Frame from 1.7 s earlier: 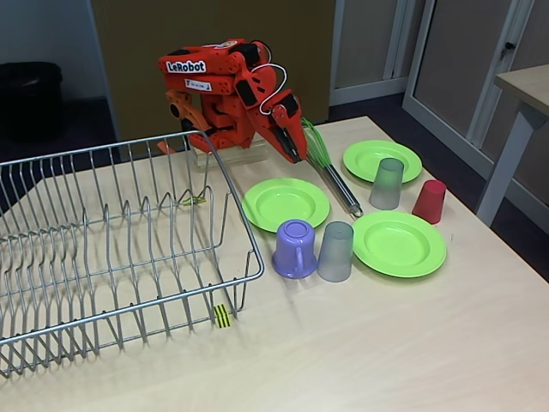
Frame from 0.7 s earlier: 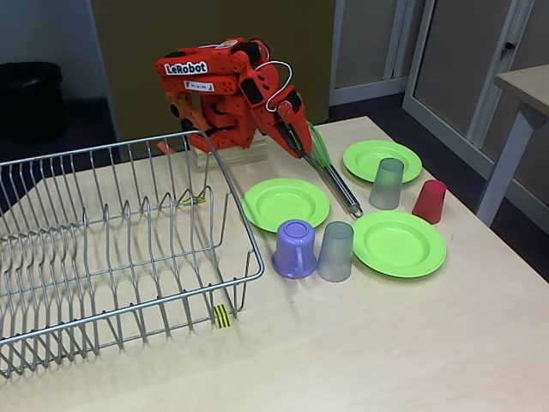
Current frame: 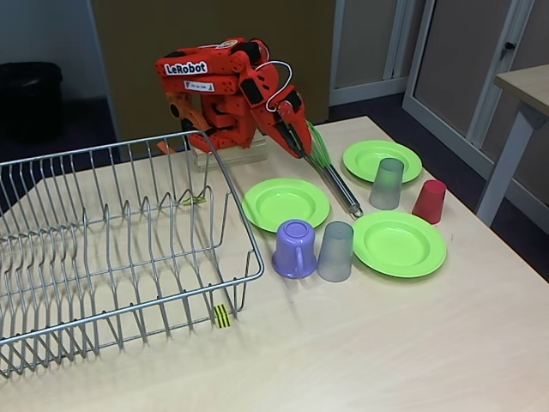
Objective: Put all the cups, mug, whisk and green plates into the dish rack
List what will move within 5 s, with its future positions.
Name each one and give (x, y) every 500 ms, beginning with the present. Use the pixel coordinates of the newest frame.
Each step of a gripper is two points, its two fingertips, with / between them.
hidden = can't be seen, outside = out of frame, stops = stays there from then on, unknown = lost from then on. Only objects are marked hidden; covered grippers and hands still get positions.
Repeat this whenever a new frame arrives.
translucent grey cup: (387, 185) (387, 185) (387, 185) (387, 185) (387, 185) (387, 185) (387, 185) (388, 186) (379, 165) (360, 143) (228, 170)
gripper: (300, 159)/(300, 159) (301, 156)/(301, 156) (309, 118)/(309, 118) (334, 103)/(334, 103) (373, 114)/(379, 115) (390, 142)/(388, 161) (394, 157)/(392, 175) (400, 167)/(402, 176) (392, 167)/(394, 174) (377, 122)/(382, 126) (243, 148)/(245, 151)

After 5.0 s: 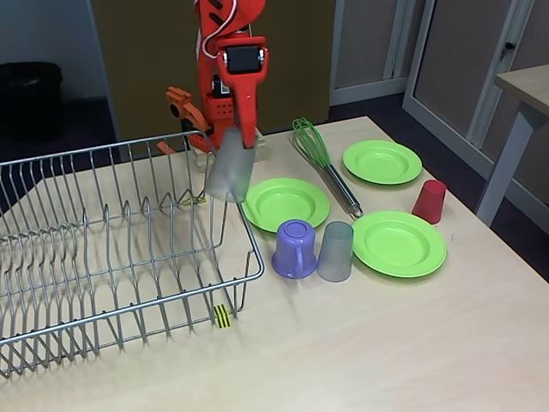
translucent grey cup: (231, 167) (190, 216) (149, 266) (129, 286) (123, 285) stops
small red cup: (430, 203) (430, 203) (430, 203) (430, 203) (430, 203) (430, 203) (430, 203) (430, 203) (430, 203) (431, 203) (433, 187)
gripper: (253, 144)/(256, 146) (138, 231)/(139, 240) (141, 261)/(145, 272) (132, 261)/(137, 281) (123, 254)/(127, 280) (163, 219)/(174, 240) (334, 171)/(349, 183) (415, 174)/(431, 187) (425, 180)/(440, 195) (429, 187)/(444, 200) (431, 185)/(437, 191)

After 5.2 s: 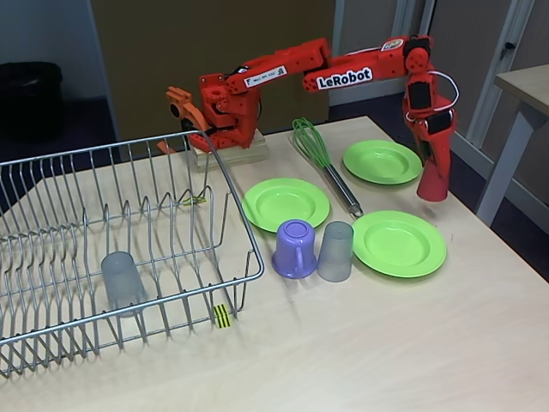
small red cup: (434, 179) (360, 139) (228, 188) (188, 225) (173, 254) (162, 276) stops
gripper: (432, 172)/(438, 177) (377, 124)/(384, 125) (230, 159)/(234, 160) (181, 243)/(183, 251) (160, 262)/(162, 274) (162, 254)/(167, 279) (179, 212)/(188, 230) (266, 186)/(277, 205) (292, 212)/(311, 235) (292, 224)/(311, 248) (289, 231)/(301, 248)

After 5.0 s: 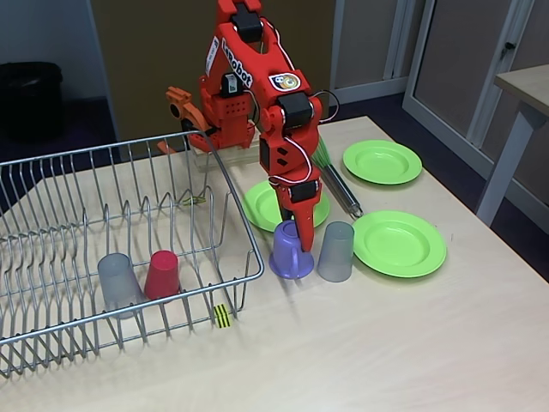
purple mug: (292, 250) (258, 241) (225, 233) (191, 225) (208, 247) (214, 265) (208, 270) stops
gripper: (289, 231)/(301, 248) (289, 219)/(301, 235) (260, 164)/(274, 170) (189, 202)/(199, 213) (205, 225)/(215, 239) (209, 243)/(218, 259) (202, 250)/(212, 268) (202, 243)/(215, 266) (201, 236)/(219, 264) (197, 186)/(215, 204) (281, 177)/(302, 193)

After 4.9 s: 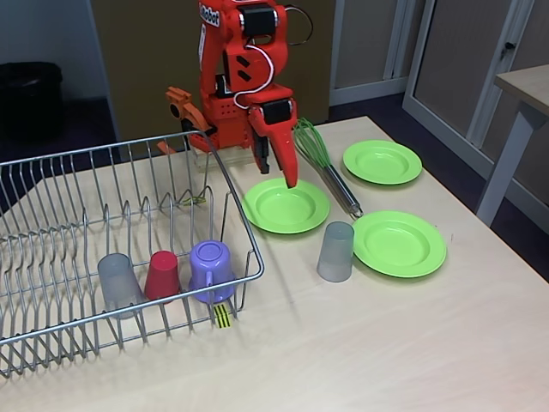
small red cup: (162, 276) (162, 276) (162, 276) (162, 276) (162, 276) (162, 276) (162, 276) (164, 273) (166, 270) (168, 267) (169, 266)
translucent grey cup: (336, 252) (336, 252) (336, 253) (329, 231) (262, 196) (185, 247) (164, 281) (157, 294) (154, 297) stops
gripper: (261, 175)/(282, 190) (332, 204)/(352, 224) (337, 230)/(352, 249) (331, 224)/(340, 234) (270, 166)/(280, 167) (170, 228)/(177, 236) (156, 266)/(163, 276) (160, 269)/(170, 283) (160, 265)/(178, 289) (161, 250)/(179, 271) (239, 186)/(256, 197)

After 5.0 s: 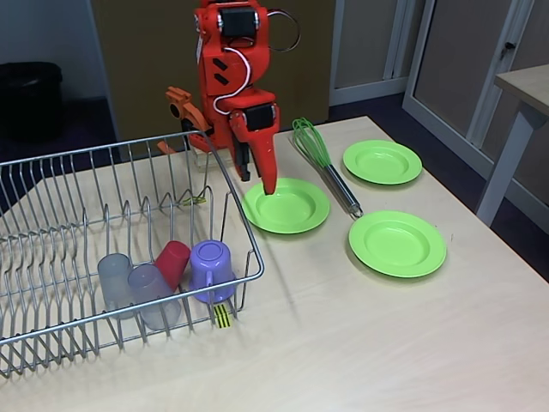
green whisk with metal handle: (325, 164) (325, 164) (325, 164) (325, 164) (325, 164) (312, 167) (326, 161) (334, 151) (327, 125) (301, 112) (213, 163)
gripper: (239, 186)/(256, 197) (317, 166)/(316, 178) (348, 165)/(336, 176) (366, 183)/(352, 196) (354, 189)/(342, 199) (348, 191)/(345, 193) (363, 169)/(361, 171) (382, 138)/(381, 141) (398, 83)/(399, 82) (352, 71)/(354, 69) (231, 123)/(234, 123)

